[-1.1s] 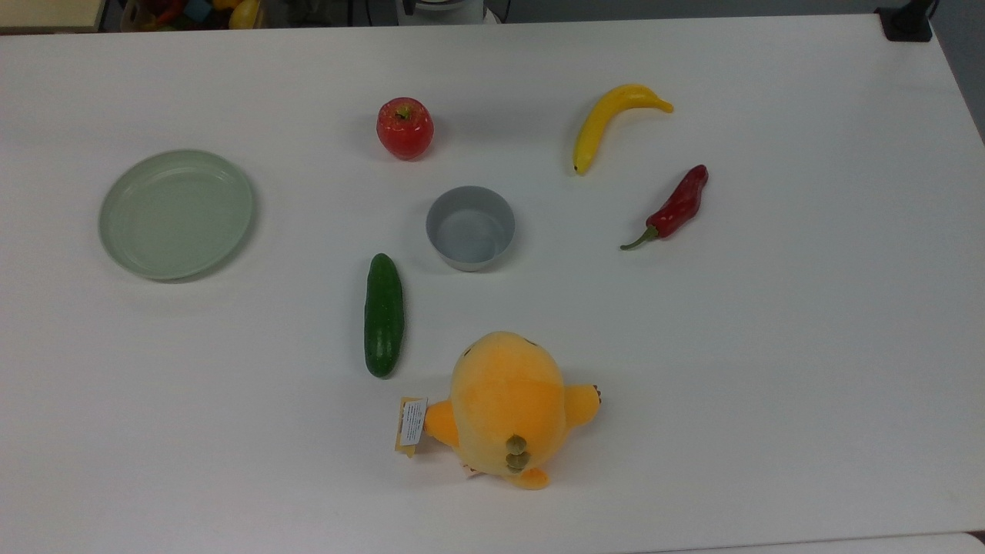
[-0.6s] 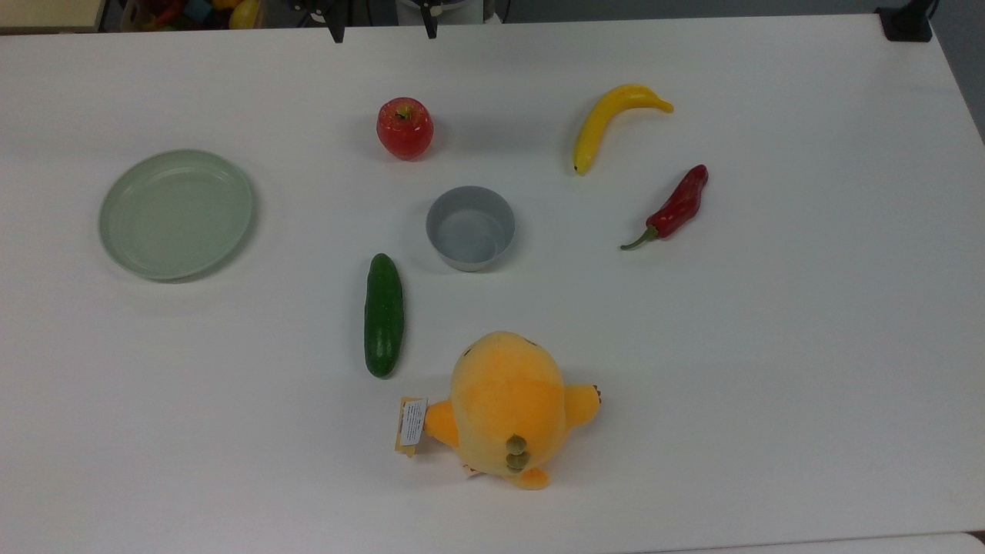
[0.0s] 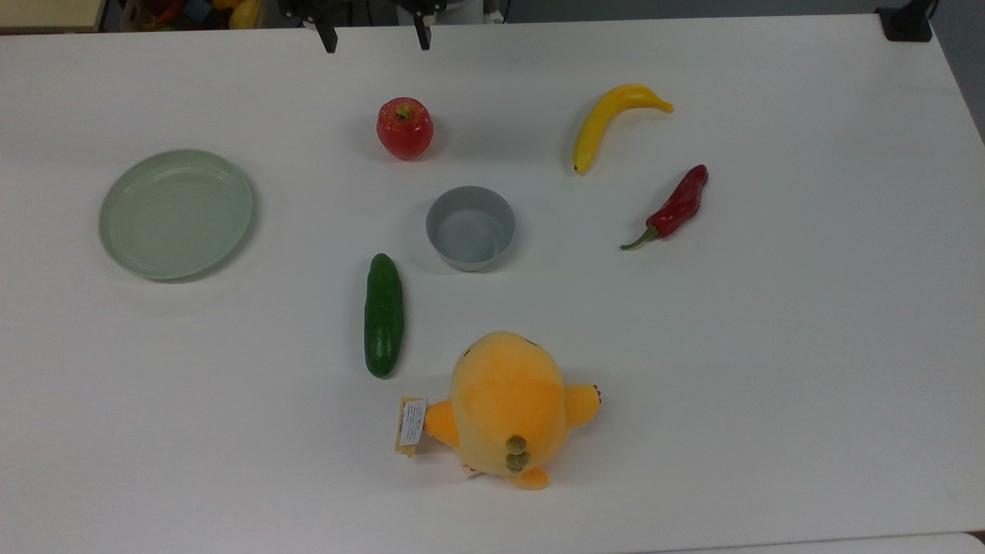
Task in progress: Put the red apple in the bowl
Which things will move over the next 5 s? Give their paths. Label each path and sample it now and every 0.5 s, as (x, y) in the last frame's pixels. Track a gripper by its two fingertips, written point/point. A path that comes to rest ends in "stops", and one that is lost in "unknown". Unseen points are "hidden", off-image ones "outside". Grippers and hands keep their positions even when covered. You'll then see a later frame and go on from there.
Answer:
black two-finger gripper: (331, 52)/(426, 49) (334, 46)/(427, 47) (324, 38)/(417, 35) (332, 38)/(423, 35) (336, 48)/(419, 50) (350, 69)/(426, 66) (357, 97)/(428, 90) (363, 117)/(431, 109) (373, 126)/(435, 118) (384, 133)/(437, 125) (383, 136)/(437, 127)

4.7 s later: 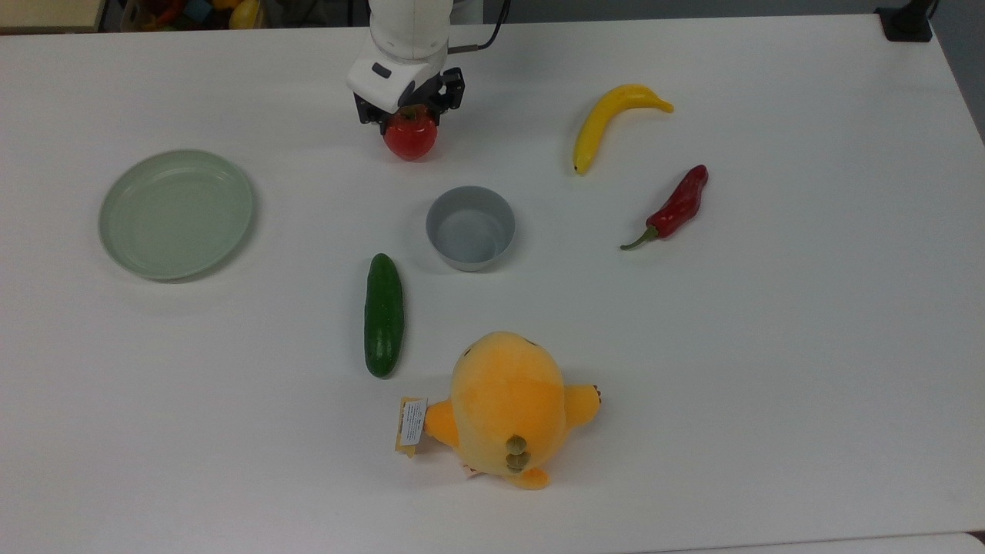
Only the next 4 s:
red apple: (411, 131) (410, 134) (417, 141) (434, 169) (452, 203) (463, 225) (476, 229) stops
black two-finger gripper: (385, 134)/(437, 125) (382, 137)/(438, 130) (387, 143)/(447, 138) (403, 171)/(465, 168) (422, 203)/(482, 200) (420, 209)/(497, 206) (417, 177)/(494, 181) (358, 71)/(444, 86) (364, 77)/(454, 88)

